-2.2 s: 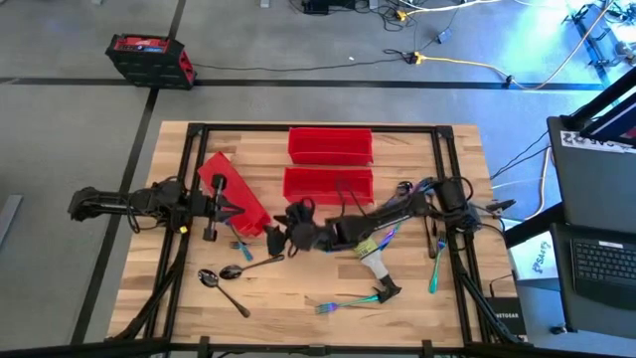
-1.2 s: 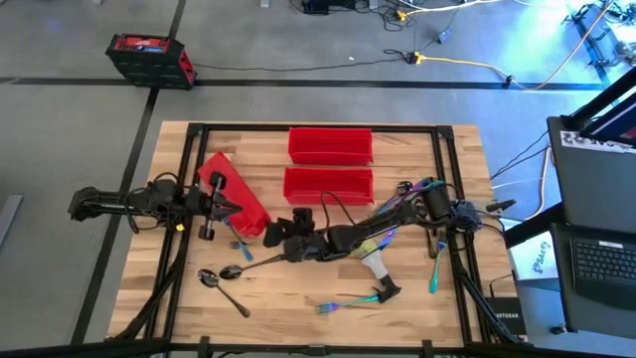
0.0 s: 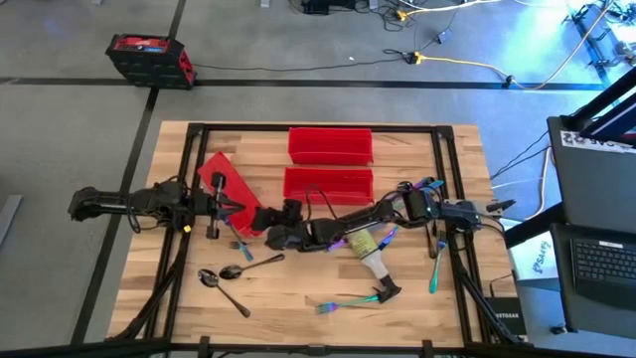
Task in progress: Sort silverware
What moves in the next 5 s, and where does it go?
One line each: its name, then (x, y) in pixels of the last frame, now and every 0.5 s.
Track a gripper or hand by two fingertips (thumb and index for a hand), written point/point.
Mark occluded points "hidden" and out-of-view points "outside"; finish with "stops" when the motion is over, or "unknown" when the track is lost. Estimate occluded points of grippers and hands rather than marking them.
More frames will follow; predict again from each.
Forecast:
red plastic bin: (235, 194) (235, 194) (235, 194) (233, 194) (233, 192) (225, 181) (226, 166) (249, 151) (276, 135) (270, 161) (281, 194)
robot's left gripper: (246, 208)/(246, 208) (247, 208)/(247, 208) (247, 207)/(247, 207) (247, 209)/(247, 209) (242, 201)/(242, 201) (229, 197)/(229, 197) (219, 191)/(219, 191) (217, 196)/(217, 196) (229, 203)/(229, 203) (233, 206)/(233, 206) (244, 206)/(244, 206)
robot's right gripper: (256, 206)/(268, 208) (250, 207)/(260, 209) (240, 210)/(249, 212) (236, 210)/(243, 212) (236, 212)/(237, 212) (230, 204)/(230, 204) (230, 193)/(230, 193) (254, 171)/(254, 171) (279, 162)/(279, 162) (285, 194)/(285, 194) (296, 228)/(296, 228)

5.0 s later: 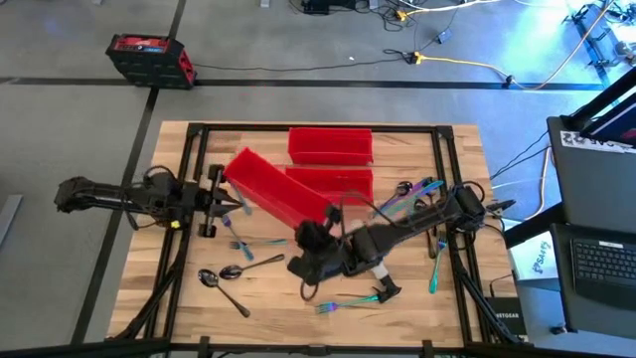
red plastic bin: (281, 194) (287, 216) (288, 228) (291, 246) (292, 278) (298, 282) (302, 281) (304, 280) stops
robot's left gripper: (244, 206)/(244, 206) (233, 215)/(233, 215) (253, 238)/(253, 238) (257, 237)/(257, 237) (259, 234)/(259, 234) (259, 232)/(259, 232) stops
robot's right gripper: (296, 228)/(296, 228) (312, 241)/(312, 241) (310, 255)/(310, 255) (319, 273)/(319, 273) (324, 297)/(324, 297) (340, 298)/(340, 298) (342, 292)/(342, 292) (339, 292)/(339, 292) (339, 299)/(338, 294) (338, 289)/(338, 281) (370, 275)/(373, 269)

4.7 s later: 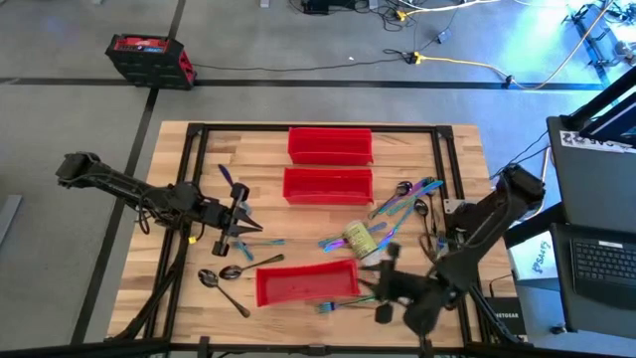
spray bottle: (372, 259) (372, 259) (372, 259) (372, 259) (372, 259) (374, 258) (378, 254) (392, 236) (390, 199) (385, 146) (383, 113)
robot's left gripper: (262, 230)/(262, 230) (262, 230)/(262, 230) (262, 233)/(262, 233) (263, 233)/(263, 233) (263, 232)/(263, 232) (264, 230)/(264, 230) (264, 230)/(264, 230) (265, 228)/(265, 228) (266, 221)/(266, 221) (266, 220)/(266, 220) (268, 201)/(268, 201)
robot's right gripper: (355, 277)/(357, 269) (371, 281)/(373, 274) (377, 290)/(379, 284) (378, 281)/(388, 266) (372, 279)/(386, 262) (378, 276)/(384, 270) (389, 269)/(395, 262) (400, 253)/(407, 245) (400, 219)/(407, 212) (389, 171)/(397, 165) (379, 130)/(387, 128)

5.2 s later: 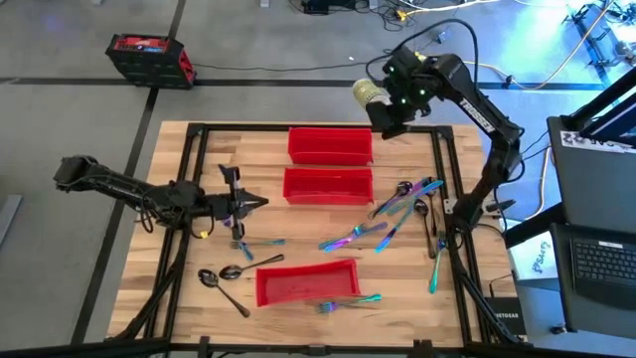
spray bottle: (383, 102) (391, 92) (398, 87) (399, 96) (397, 113) (397, 131) stops
robot's left gripper: (268, 201)/(268, 202) (269, 192)/(269, 192) (269, 187)/(269, 187) (270, 188)/(270, 188) (270, 186)/(270, 187) (270, 187)/(270, 187) (270, 187)/(270, 188) (270, 184)/(270, 184) stops
robot's right gripper: (379, 126)/(387, 125) (390, 108)/(397, 110) (396, 101)/(404, 105) (392, 104)/(400, 110) (378, 127)/(386, 132) (383, 139)/(390, 145) (389, 136)/(397, 142) (398, 135)/(404, 142) (396, 133)/(401, 141) stops

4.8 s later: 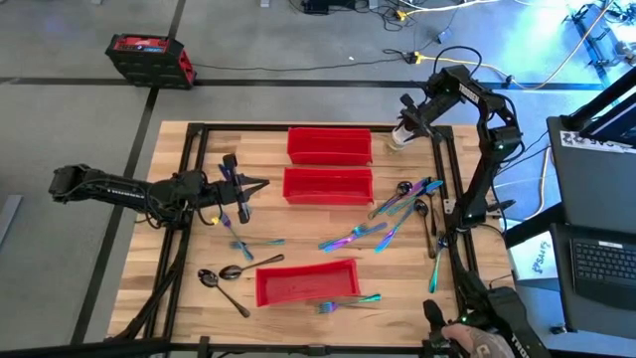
human hand: (453, 353)/(441, 331) (452, 351)/(438, 329) (450, 348)/(437, 324) (453, 351)/(441, 334) (457, 354)/(445, 344) (459, 356)/(448, 352) outside outside outside outside outside
robot's right gripper: (395, 132)/(403, 142) (393, 129)/(404, 143) (393, 125)/(404, 139) (400, 110)/(413, 122) (407, 82)/(421, 92) (391, 92)/(403, 88) (390, 97)/(404, 88) (399, 108)/(414, 97) (397, 114)/(411, 103) (399, 115)/(411, 102) (404, 123)/(411, 116)

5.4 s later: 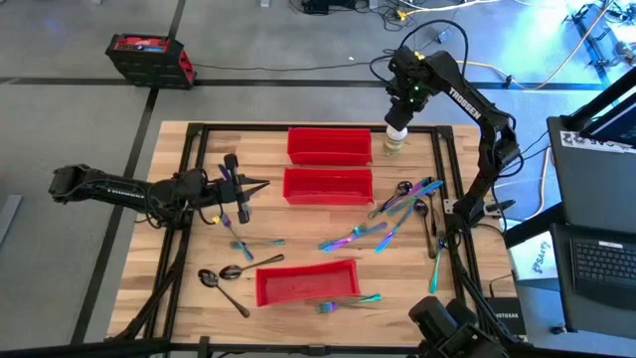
spray bottle: (396, 129) (397, 131) (398, 131) (399, 131) (407, 130) (418, 128) (425, 126) stops
robot's right gripper: (402, 119)/(407, 113) (398, 117)/(404, 111) (401, 119)/(410, 111) (403, 118)/(407, 115) (412, 115)/(417, 113) (427, 107)/(432, 106) (432, 110)/(438, 110) (432, 105)/(437, 107) (429, 114)/(435, 115) (427, 112)/(437, 115) (429, 115)/(441, 117)

